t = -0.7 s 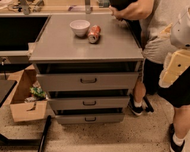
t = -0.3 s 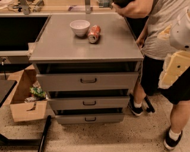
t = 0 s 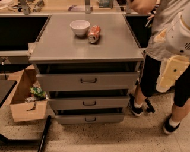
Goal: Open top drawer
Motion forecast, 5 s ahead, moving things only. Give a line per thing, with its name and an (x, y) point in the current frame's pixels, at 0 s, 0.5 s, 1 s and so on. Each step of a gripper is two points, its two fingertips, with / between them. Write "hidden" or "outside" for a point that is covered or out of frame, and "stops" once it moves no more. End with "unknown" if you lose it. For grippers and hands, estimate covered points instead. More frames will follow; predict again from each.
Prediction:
robot gripper with yellow fingers: (154, 40)/(160, 90) (137, 62)/(153, 122) (130, 70)/(149, 131) (130, 71)/(147, 127) (127, 73)/(142, 119) (121, 73)/(134, 112) (115, 73)/(127, 109) (112, 73)/(123, 106) (113, 71)/(123, 102) (115, 70)/(122, 98) (115, 73)/(121, 95)

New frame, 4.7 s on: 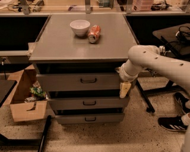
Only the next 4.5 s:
grey top drawer: (88, 65) (88, 69) (88, 72) (88, 75) (88, 75) (88, 75) (88, 75) (88, 82) (88, 87) (88, 89)
robot gripper with yellow fingers: (115, 69)/(122, 97) (114, 74)/(120, 95) (114, 79)/(118, 92) (112, 76)/(118, 94) (111, 68)/(120, 98) (109, 74)/(121, 104) (108, 83)/(119, 107) (110, 92)/(116, 106) (110, 92)/(119, 113) (109, 90)/(124, 120)

